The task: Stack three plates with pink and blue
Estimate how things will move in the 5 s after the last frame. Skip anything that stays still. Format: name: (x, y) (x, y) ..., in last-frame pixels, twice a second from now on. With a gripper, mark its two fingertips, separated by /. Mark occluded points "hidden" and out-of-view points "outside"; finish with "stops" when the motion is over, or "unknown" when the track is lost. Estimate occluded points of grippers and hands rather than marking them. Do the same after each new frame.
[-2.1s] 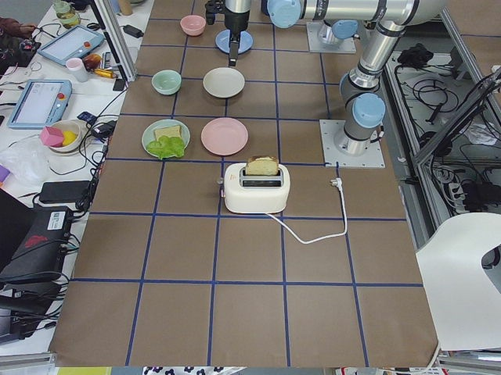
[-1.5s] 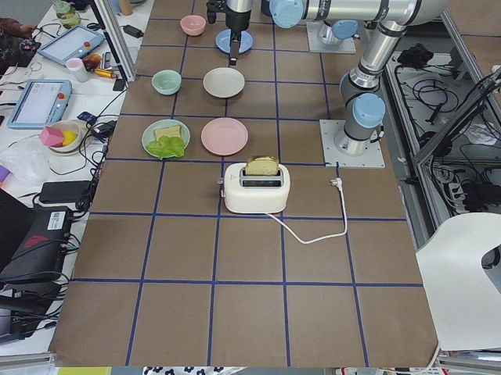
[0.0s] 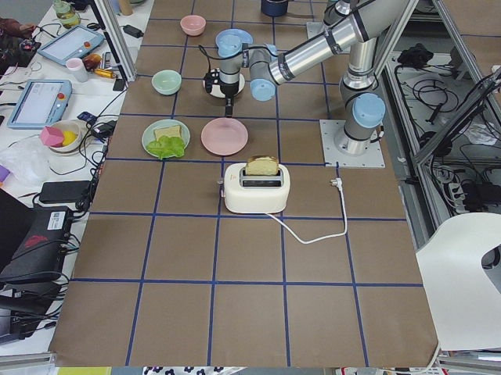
pink plate: (225, 136) (225, 137) (225, 137) (225, 136) (225, 123) (224, 104) (223, 85) (223, 78) stops
robot's left gripper: (230, 118)/(230, 106) (229, 125)/(229, 115) (229, 127)/(229, 121) (227, 120)/(227, 119) (226, 113)/(226, 112) (221, 86)/(221, 85) (226, 67)/(226, 66) (232, 66)/(233, 66) (234, 69)/(234, 69) (230, 66)/(230, 65) (230, 66)/(232, 61)

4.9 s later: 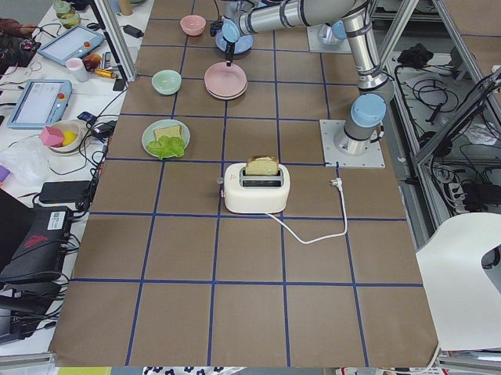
blue plate: (234, 41) (234, 41) (234, 41) (234, 41) (234, 41) (234, 41) (229, 41) (226, 48) (227, 58) (227, 67) (227, 73)
robot's left gripper: (230, 67)/(231, 63) (229, 57)/(232, 47) (225, 48)/(229, 38) (228, 49)/(233, 37) (230, 51)/(234, 37) (232, 54)/(236, 39) (233, 60)/(236, 44) (232, 60)/(235, 44) stops
robot's right gripper: outside outside outside (226, 15)/(226, 5) (230, 31)/(230, 22) (233, 34)/(233, 29) (230, 32)/(230, 31) (221, 29)/(221, 28) (224, 41)/(224, 41) (233, 58)/(233, 58) (232, 63)/(232, 62)

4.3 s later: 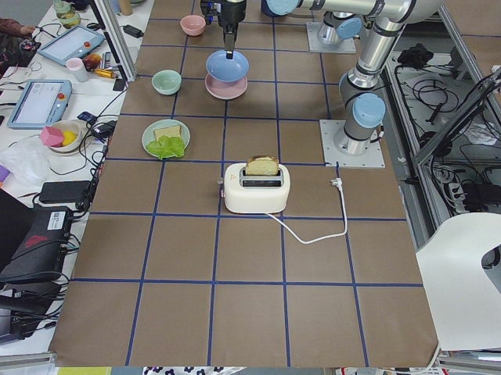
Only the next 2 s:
blue plate: (227, 66) (227, 71) (226, 76) (226, 80) (226, 80)
robot's right gripper: (231, 54)/(231, 54) (233, 63)/(233, 62) (227, 58)/(228, 54) (221, 21)/(223, 11) outside

